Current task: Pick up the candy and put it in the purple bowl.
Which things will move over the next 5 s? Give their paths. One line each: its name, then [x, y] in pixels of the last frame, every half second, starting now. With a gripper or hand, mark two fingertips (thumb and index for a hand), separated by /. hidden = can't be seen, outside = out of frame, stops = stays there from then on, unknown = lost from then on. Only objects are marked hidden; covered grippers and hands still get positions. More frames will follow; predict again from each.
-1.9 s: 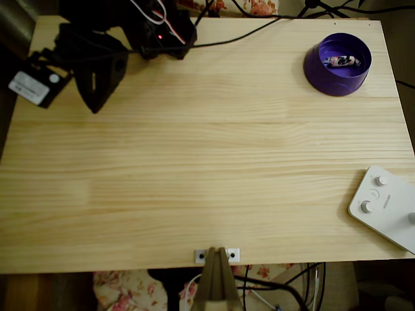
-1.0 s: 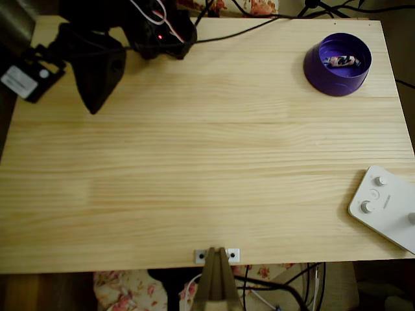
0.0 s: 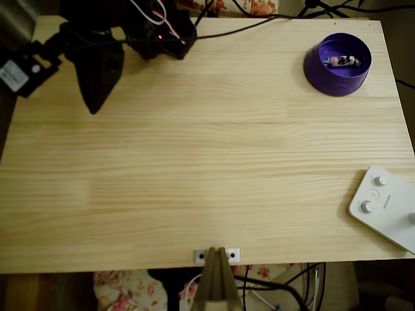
gripper: [92, 113]/[92, 113] [92, 113]/[92, 113] [95, 112]/[95, 112] [100, 110]/[100, 110] stops

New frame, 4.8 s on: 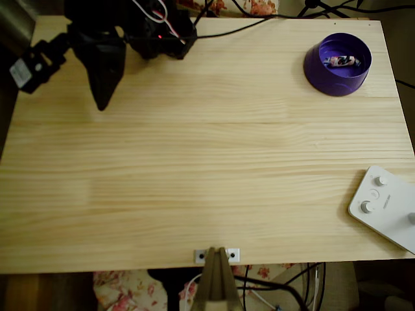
gripper: [101, 110]/[101, 110] [101, 110]/[101, 110] [101, 110]/[101, 110] [101, 110]/[101, 110] [107, 106]/[107, 106] [112, 101]/[112, 101] [112, 101]/[112, 101] [112, 101]/[112, 101] [112, 101]/[112, 101] [107, 99]/[107, 99] [110, 129]/[110, 129]

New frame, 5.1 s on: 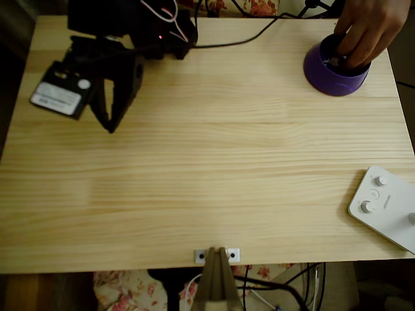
wrapped pink candy: [342, 62] [316, 79] [290, 96] [277, 120] [274, 150] [271, 174] stops
human hand: [338, 49]/[341, 62] [316, 72]/[314, 84] [294, 95]/[288, 105] [283, 121]/[274, 132] [278, 150]/[269, 162] [279, 170]/[269, 182] [298, 153]/[287, 158] [318, 136]/[305, 134] [333, 122]/[319, 115] outside outside
gripper: [110, 133]/[110, 133] [111, 124]/[111, 124] [111, 124]/[111, 124] [110, 122]/[110, 122] [110, 123]/[110, 123] [110, 123]/[110, 123] [110, 123]/[110, 123] [110, 123]/[110, 123] [110, 123]/[110, 123] [110, 123]/[110, 123] [116, 125]/[116, 125]

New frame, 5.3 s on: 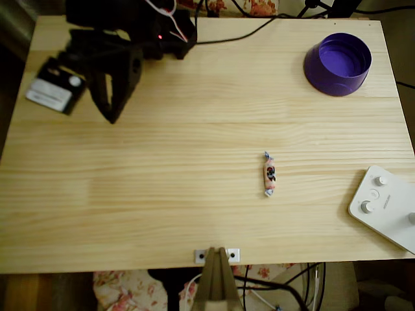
wrapped pink candy: [270, 174] [270, 174] [270, 174] [270, 174] [270, 174] [270, 174] [270, 174] [270, 174] [275, 176] [283, 177] [280, 176]
gripper: [111, 124]/[111, 124] [121, 112]/[121, 112] [179, 111]/[179, 111] [217, 136]/[217, 136] [255, 150]/[250, 149] [276, 166]/[257, 164] [289, 167]/[265, 165] [290, 169]/[266, 166] [286, 168]/[263, 166] [286, 171]/[279, 171] [285, 162]/[284, 162]

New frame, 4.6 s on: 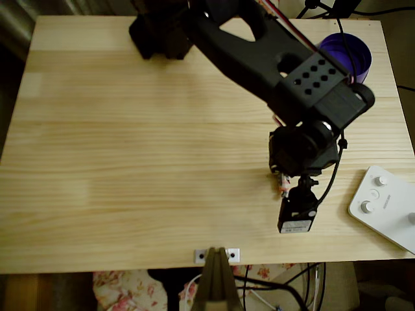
wrapped pink candy: [284, 178] [279, 176] [276, 175] [276, 175] [276, 175] [276, 175] [276, 175] [276, 175] [277, 175] [280, 175] [283, 176]
gripper: [286, 171]/[279, 170] [287, 163]/[287, 163] [281, 162]/[277, 161] [309, 166]/[300, 165] [299, 175]/[290, 174] [309, 158]/[300, 157] [278, 159]/[276, 159] [279, 162]/[260, 162] [293, 178]/[262, 177] [289, 173]/[261, 172] [287, 175]/[280, 175]

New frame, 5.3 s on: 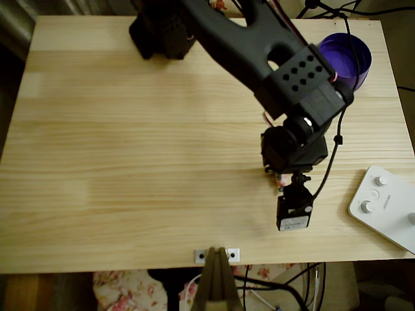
wrapped pink candy: [280, 173] [285, 146] [346, 34] [353, 34] [355, 39] [349, 53] [344, 67] stops
gripper: [280, 172]/[274, 172] [286, 149]/[278, 150] [341, 30]/[333, 37] outside/[359, 6] [362, 35]/[358, 41] [352, 38]/[340, 56] [328, 61]/[328, 61] [255, 117]/[255, 117] [215, 131]/[215, 131] [174, 118]/[174, 118] [158, 112]/[157, 111]

